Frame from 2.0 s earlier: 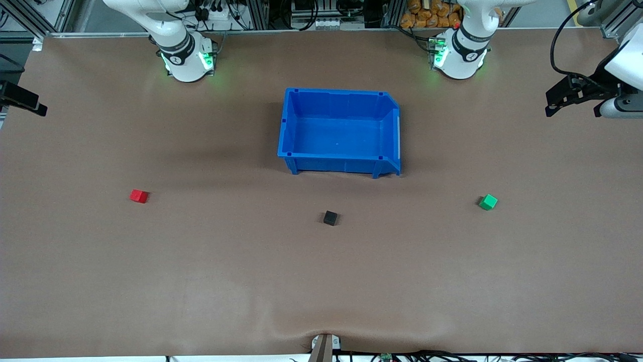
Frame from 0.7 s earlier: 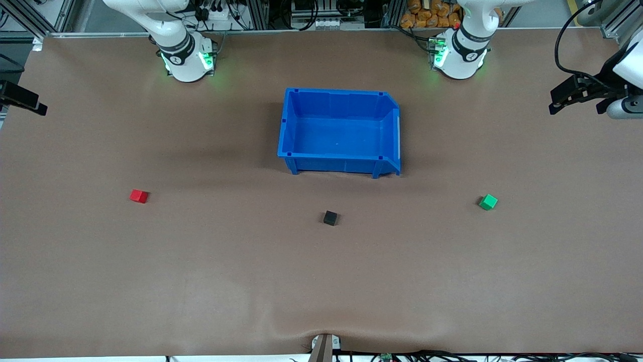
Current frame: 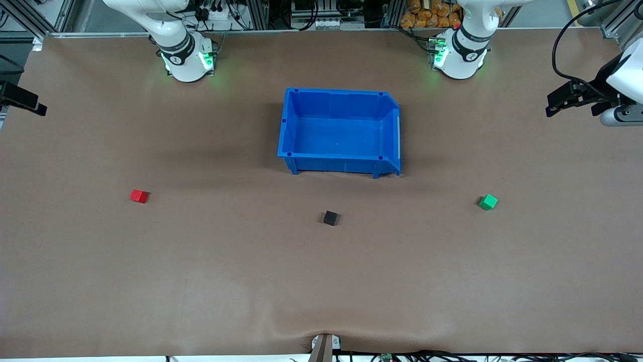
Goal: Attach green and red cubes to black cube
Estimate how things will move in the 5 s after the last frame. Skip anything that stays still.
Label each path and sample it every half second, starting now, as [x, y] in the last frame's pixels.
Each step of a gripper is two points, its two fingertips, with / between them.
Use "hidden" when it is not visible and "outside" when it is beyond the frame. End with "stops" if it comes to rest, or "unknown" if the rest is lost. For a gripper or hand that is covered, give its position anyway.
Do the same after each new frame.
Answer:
left gripper: [46, 108]/[44, 115] [46, 109]/[44, 116] [43, 110]/[41, 117] [47, 115]/[45, 122] [53, 121]/[51, 128] [58, 129]/[56, 136] [62, 136]/[61, 142] [66, 139]/[65, 146] [71, 145]/[70, 152] [78, 153]/[77, 160] [82, 156]/[81, 163]
right gripper: [547, 109]/[550, 117] [546, 113]/[549, 121] [525, 127]/[527, 134] [518, 137]/[520, 143] [520, 149]/[522, 155] [516, 162]/[519, 168] [509, 177]/[514, 183] [502, 186]/[507, 193] [495, 190]/[500, 198] [490, 195]/[497, 203] [489, 200]/[496, 208]

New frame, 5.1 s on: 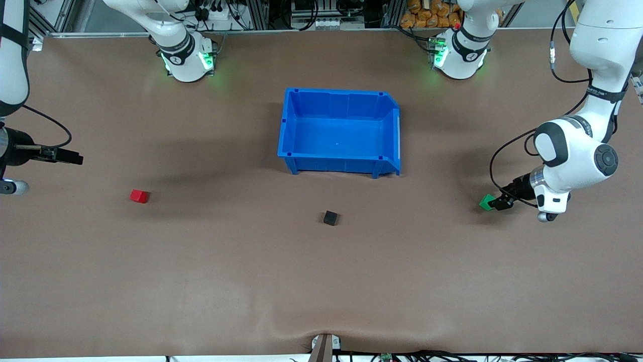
green cube: [488, 202] [489, 201] [488, 201] [475, 208] [460, 216] [444, 223] [405, 231] [384, 233] [366, 229] [354, 225] [347, 222]
left gripper: [82, 157]/[81, 164] [87, 165]/[86, 171] [90, 169]/[89, 175] [95, 172]/[94, 179] [100, 175]/[99, 182] [104, 178]/[103, 185] [111, 182]/[110, 189] [115, 185]/[113, 191] [120, 189]/[118, 196] [124, 192]/[123, 199] [128, 194]/[126, 201]
right gripper: [489, 200]/[496, 209] [489, 199]/[494, 210] [489, 197]/[492, 210] [477, 203]/[479, 217] [463, 210]/[463, 224] [448, 217]/[447, 231] [410, 224]/[408, 239] [389, 225]/[388, 241] [369, 223]/[369, 237] [356, 219]/[357, 233] [349, 215]/[350, 230]

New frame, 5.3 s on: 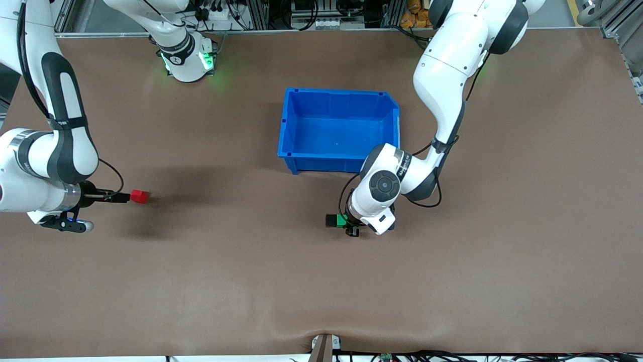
left gripper: [131, 195]/[129, 202] [134, 196]/[132, 204] [138, 199]/[136, 206] [142, 201]/[140, 208] [146, 202]/[144, 208] [150, 203]/[148, 209] [149, 202]/[146, 209] [148, 202]/[144, 209] stops
right gripper: [345, 213]/[346, 228] [345, 214]/[346, 229] [346, 214]/[347, 233] [350, 213]/[349, 239] [388, 231]/[389, 245] [439, 218]/[447, 231] [474, 200]/[481, 211] [523, 178]/[527, 190] [572, 157]/[574, 169] [573, 141]/[575, 152] [571, 125]/[573, 135]

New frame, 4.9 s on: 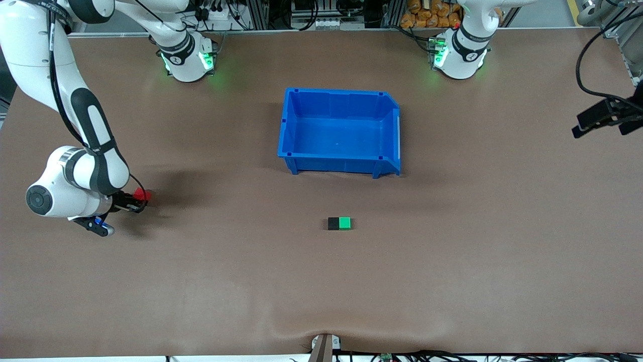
red cube: [141, 195] [143, 195] [148, 196] [154, 198] [163, 200] [172, 201] [182, 203] [192, 205] [202, 209] [211, 211] [220, 213]
left gripper: [146, 200]/[140, 211] [144, 196]/[142, 209] [144, 193]/[149, 207] [148, 193]/[154, 208] [157, 194]/[162, 209] [167, 196]/[171, 210] [177, 197]/[180, 211] [186, 199]/[190, 213] [196, 203]/[200, 217] [207, 204]/[209, 219] [217, 206]/[218, 221]
right gripper: [574, 128]/[576, 138] [553, 109]/[556, 118] [553, 109]/[556, 118] [549, 110]/[552, 119] [551, 108]/[554, 117] [553, 107]/[556, 116] [556, 106]/[559, 115] stops

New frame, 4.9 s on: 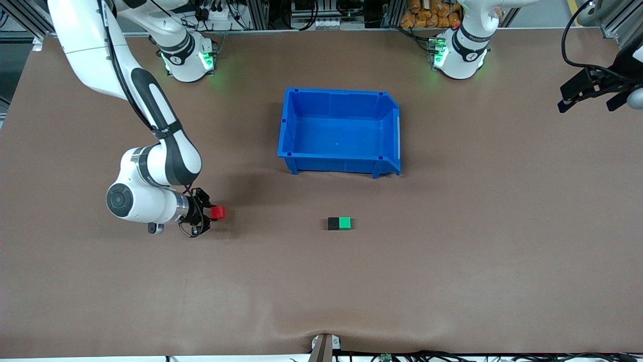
red cube: [217, 212] [229, 214] [241, 216] [250, 216] [261, 219] [269, 220] [277, 222] [290, 225] [298, 224] [305, 223] [311, 224]
left gripper: [214, 205]/[215, 220] [226, 207]/[227, 222] [238, 209]/[238, 223] [247, 209]/[247, 224] [259, 212]/[258, 226] [268, 213]/[266, 228] [276, 215]/[273, 230] [289, 218]/[286, 233] [297, 217]/[294, 232] [304, 216]/[301, 232] [310, 217]/[307, 232]

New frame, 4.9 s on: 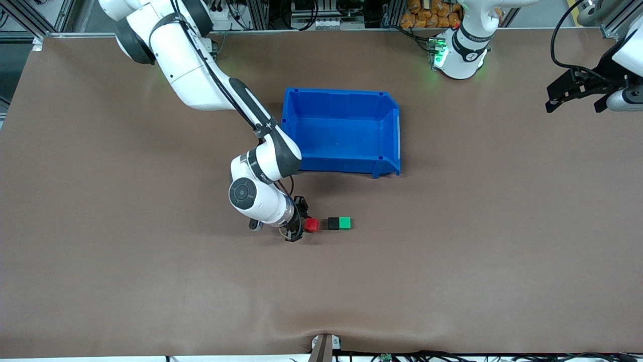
red cube: [310, 224] [316, 222] [319, 220] stops
left gripper: [309, 217]/[306, 232] [314, 215]/[311, 231] [317, 213]/[314, 229] [318, 214]/[315, 230] [320, 215]/[317, 231] [321, 214]/[318, 230] [321, 213]/[318, 230] [321, 212]/[318, 234] [321, 212]/[317, 237] [320, 211]/[315, 240] [314, 211]/[309, 241]

